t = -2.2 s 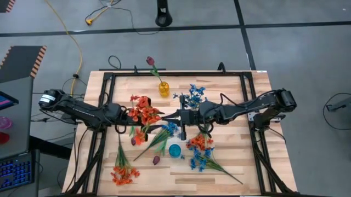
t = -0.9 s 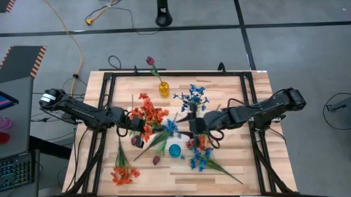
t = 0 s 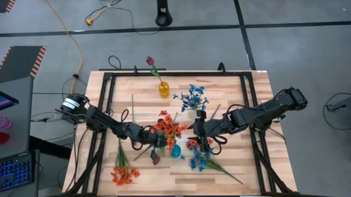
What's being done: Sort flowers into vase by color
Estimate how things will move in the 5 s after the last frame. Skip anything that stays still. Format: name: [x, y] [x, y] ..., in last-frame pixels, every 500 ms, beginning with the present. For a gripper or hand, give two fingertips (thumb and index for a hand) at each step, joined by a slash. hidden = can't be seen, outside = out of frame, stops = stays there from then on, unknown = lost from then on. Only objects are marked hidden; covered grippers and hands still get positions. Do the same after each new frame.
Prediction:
orange flower bunch: [202, 135] [202, 135] [202, 135] [202, 135] [202, 135] [202, 135] [202, 135] [203, 135] [201, 134] [195, 131] [194, 132]
human hand: outside outside outside outside outside outside outside outside outside [274, 3]/[279, 5] [211, 8]/[216, 10]
robot's left gripper: [176, 142]/[176, 142] [176, 143]/[176, 144] [176, 142]/[175, 147] [173, 139]/[171, 149] [161, 132]/[159, 142] [154, 128]/[153, 138] stops
robot's right gripper: [188, 138]/[188, 129] [189, 138]/[188, 129] [189, 138]/[189, 129] [199, 136]/[198, 127] [203, 129]/[203, 121] [211, 126]/[210, 118] [211, 122]/[209, 115] [211, 124]/[209, 117] [212, 124]/[211, 120] [212, 123]/[212, 123] [214, 125]/[214, 124]

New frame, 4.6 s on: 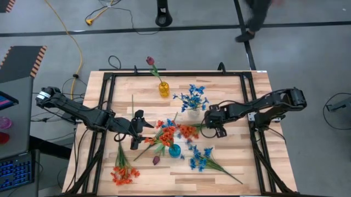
orange flower bunch: [194, 130] [194, 132] [196, 124] [197, 113] [203, 121] [199, 135] [188, 147] [185, 153] [179, 150] [171, 151] [166, 152]
human hand: [274, 3]/[279, 5] [196, 9]/[200, 11] [166, 14]/[172, 15] outside outside outside outside outside outside outside outside
robot's right gripper: [212, 124]/[211, 123] [215, 125]/[215, 124] [218, 121]/[218, 120] [213, 112]/[213, 112] [206, 125]/[206, 124] [194, 135]/[194, 135] [179, 148]/[179, 147] [179, 152]/[179, 152] [176, 148]/[176, 147] stops

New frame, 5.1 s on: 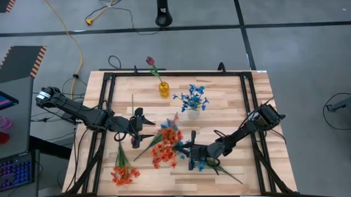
light blue flower bunch: [162, 136] [162, 136] [162, 136] [162, 136] [162, 136] [162, 136] [162, 135] [162, 134] [162, 133] [162, 127] [162, 120]
robot's left gripper: [155, 125]/[154, 135] [155, 125]/[154, 135] [155, 125]/[154, 135] [155, 125]/[154, 135] [153, 127]/[153, 136] [154, 130]/[155, 139] [154, 134]/[155, 142] [154, 135]/[156, 143] [154, 137]/[155, 141] [155, 139]/[155, 139] [155, 134]/[155, 134]
robot's right gripper: [174, 148]/[174, 147] [174, 148]/[174, 146] [174, 150]/[175, 143] [185, 146]/[186, 138] [192, 142]/[193, 134] stops

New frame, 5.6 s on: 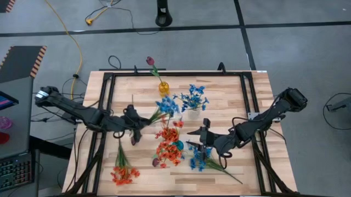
light blue flower bunch: [162, 111] [159, 107] [156, 103] [168, 103] [180, 102] [192, 105] [192, 108] [192, 103] [208, 106] [223, 108] [220, 107]
robot's left gripper: [151, 121]/[151, 121] [151, 110]/[151, 110] [150, 112]/[150, 112] [157, 108]/[157, 109] [171, 108]/[171, 108] [181, 110]/[181, 111] [181, 110]/[181, 111] [180, 106]/[181, 113] [173, 101]/[176, 111] [164, 101]/[166, 110] [164, 101]/[165, 111]
robot's right gripper: [186, 142]/[188, 134] [186, 141]/[187, 133] [182, 128]/[185, 120] [179, 120]/[180, 113] [177, 113]/[178, 106] [177, 113]/[178, 106] [177, 111]/[178, 107] [179, 109]/[179, 107] [189, 106]/[190, 104] [210, 111]/[211, 109] [210, 108]/[210, 107]

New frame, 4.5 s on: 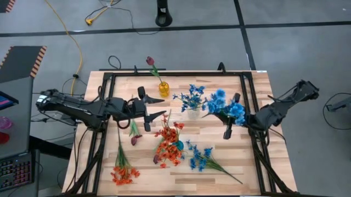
light blue flower bunch: [223, 108] [220, 107] [224, 98] [214, 97] [204, 100] [203, 100] [204, 99] stops
robot's left gripper: [164, 101]/[166, 110] [164, 101]/[165, 111] [164, 101]/[165, 111] [164, 101]/[165, 111] [164, 101]/[165, 111] [164, 101]/[165, 111] [164, 102]/[165, 111] [164, 102]/[165, 111] [161, 103]/[163, 112] [152, 106]/[153, 114] [142, 112]/[142, 120]
robot's right gripper: [210, 111]/[211, 109] [210, 108]/[210, 107] [211, 98]/[212, 97] [204, 98]/[205, 97] [199, 102]/[200, 101] [199, 101]/[200, 100] [199, 101]/[204, 96] [199, 105]/[205, 99] [206, 108]/[211, 101] [212, 120]/[214, 113] [213, 123]/[215, 116]

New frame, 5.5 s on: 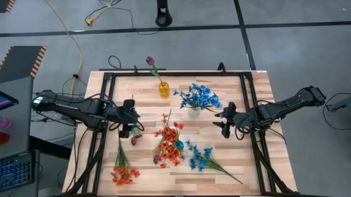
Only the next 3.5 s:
robot's left gripper: [140, 117]/[138, 125] [146, 124]/[143, 131] [141, 122]/[137, 128] [136, 119]/[131, 125] stops

